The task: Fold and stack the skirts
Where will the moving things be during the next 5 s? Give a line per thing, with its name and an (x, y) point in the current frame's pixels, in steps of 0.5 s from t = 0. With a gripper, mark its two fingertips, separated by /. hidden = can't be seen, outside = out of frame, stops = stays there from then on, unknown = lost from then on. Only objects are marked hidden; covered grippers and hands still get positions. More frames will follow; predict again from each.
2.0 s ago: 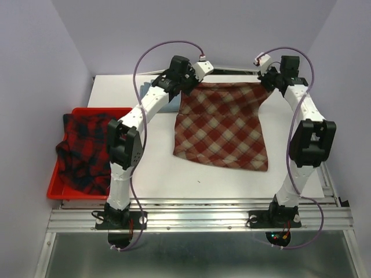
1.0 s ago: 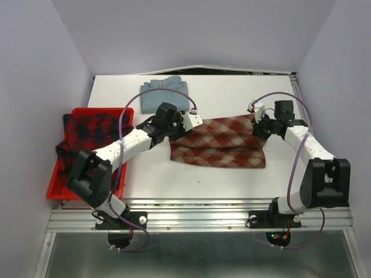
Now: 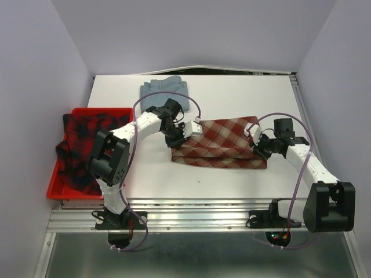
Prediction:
robot's left gripper: (180, 147)/(180, 149) (179, 150)/(180, 156) (181, 144)/(182, 147) (197, 172)/(198, 176) (199, 162)/(202, 171) (188, 145)/(193, 153) (187, 142)/(193, 150) (188, 143)/(193, 150) (188, 143)/(194, 150) (188, 143)/(193, 151) (195, 159)/(197, 166)
robot's right gripper: (253, 153)/(254, 150) (251, 151)/(255, 144) (249, 153)/(254, 149) (248, 131)/(253, 127) (255, 120)/(265, 115) (256, 131)/(259, 130) (261, 126)/(263, 125) (258, 128)/(266, 125) (258, 128)/(260, 128) (265, 130)/(265, 130) (270, 135)/(270, 135)

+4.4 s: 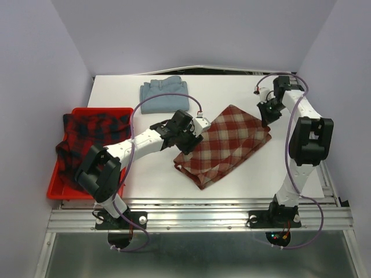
red and beige plaid skirt: (223, 147) (226, 145) (229, 143) (230, 142) (229, 143) (227, 144) (227, 145) (227, 148) stops
robot's left gripper: (188, 143)/(193, 150) (194, 155)/(197, 163) (201, 169)/(202, 175) (208, 162)/(210, 173) (199, 160)/(199, 174) (210, 168)/(207, 180) (212, 174)/(212, 176) (211, 180)/(210, 183) stops
robot's right gripper: (264, 126)/(264, 126) (269, 137)/(269, 137) (267, 120)/(269, 119) (254, 106)/(268, 100) (233, 150)/(240, 150) (233, 152)/(239, 153) (234, 144)/(242, 143) (218, 122)/(225, 123) (200, 142)/(203, 143) (209, 132)/(214, 132) (234, 153)/(239, 154)

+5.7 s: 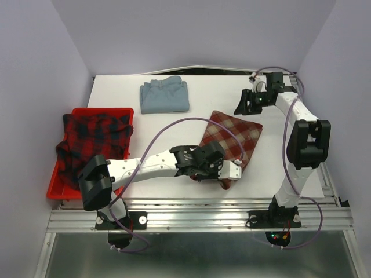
red and beige plaid skirt: (228, 147) (224, 155) (221, 163) (217, 170) (213, 175) (212, 174) (213, 173) (213, 173) (213, 173) (211, 158) (212, 146)
robot's left gripper: (212, 174)/(212, 176) (211, 173)/(211, 175) (220, 170)/(219, 172) (217, 172)/(216, 175) (215, 162)/(214, 164) (212, 155)/(211, 159) (208, 136)/(207, 146) (196, 149)/(200, 156) (199, 155)/(203, 156) (199, 133)/(202, 134) (177, 118)/(191, 120)
robot's right gripper: (234, 114)/(242, 115) (234, 115)/(240, 116) (217, 128)/(221, 127) (204, 146)/(207, 146) (194, 154)/(198, 154) (194, 154)/(197, 154) (192, 152)/(196, 152) (198, 122)/(204, 120) (214, 161)/(218, 160) (214, 148)/(219, 148) (213, 121)/(225, 119)

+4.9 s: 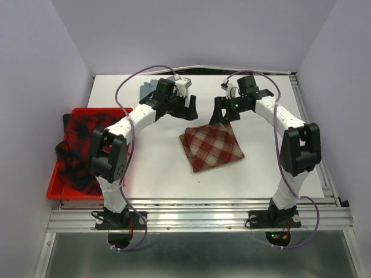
red and beige plaid skirt: (212, 146) (212, 146) (212, 146) (208, 139) (205, 131) (202, 124) (191, 99) (180, 74) (173, 79) (166, 84) (164, 85)
robot's left gripper: (183, 113)/(197, 117) (175, 164)/(188, 160) (191, 161)/(202, 155) (193, 149)/(194, 149) (186, 141)/(186, 141) (184, 130)/(184, 130) (184, 106)/(184, 106) (161, 83)/(161, 83) (151, 90)/(151, 90) (147, 93)/(147, 93) (144, 92)/(144, 92)
robot's right gripper: (210, 123)/(221, 122) (225, 140)/(240, 138) (228, 150)/(242, 149) (224, 145)/(234, 146) (220, 138)/(220, 138) (220, 128)/(221, 128) (220, 102)/(221, 102) (199, 80)/(199, 80) (185, 89)/(186, 89) (184, 90)/(185, 90) (182, 90)/(182, 90)

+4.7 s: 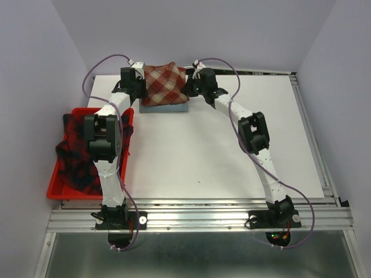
red and navy plaid skirt: (92, 151) (92, 151) (92, 151) (92, 151) (92, 151) (92, 151) (93, 151) (94, 151) (101, 131) (108, 112) (123, 97)
robot's left gripper: (146, 93)/(146, 93) (144, 93)/(144, 93) (131, 84)/(145, 84) (107, 59)/(129, 62) (81, 122)/(102, 129) (80, 140)/(95, 152) (59, 144)/(72, 159) (60, 146)/(66, 153) (53, 116)/(53, 116) (77, 44)/(77, 44) outside
robot's right gripper: (183, 89)/(183, 89) (181, 90)/(182, 90) (178, 91)/(189, 91) (190, 70)/(206, 67) (208, 108)/(224, 102) (213, 128)/(229, 122) (214, 127)/(229, 121) (214, 129)/(229, 123) (213, 125)/(228, 119) (213, 114)/(229, 107) (213, 110)/(226, 102)

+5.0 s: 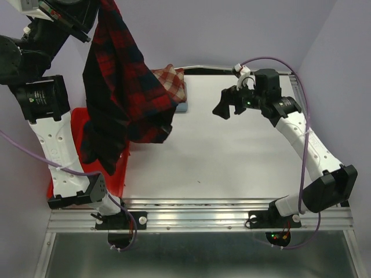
red and navy plaid skirt: (123, 97) (146, 116) (168, 135) (191, 143) (197, 142) (198, 141) (198, 141) (199, 142) (205, 142) (211, 143) (216, 144)
robot's left gripper: outside (124, 15)/(124, 15) (175, 64)/(175, 64) (252, 103)/(252, 103) (217, 92)/(229, 106) (159, 135)/(168, 152) (158, 145)/(166, 159) (164, 146)/(168, 152) (185, 116)/(185, 116) (188, 154)/(190, 163) (169, 140)/(175, 153)
robot's right gripper: (213, 110)/(226, 102) (175, 125)/(178, 111) (207, 126)/(218, 113) (270, 115)/(288, 110) (267, 109)/(281, 104) (204, 114)/(212, 105) (191, 126)/(198, 119) (194, 123)/(194, 123) (230, 109)/(230, 109) (238, 161)/(241, 152) (230, 130)/(240, 116)

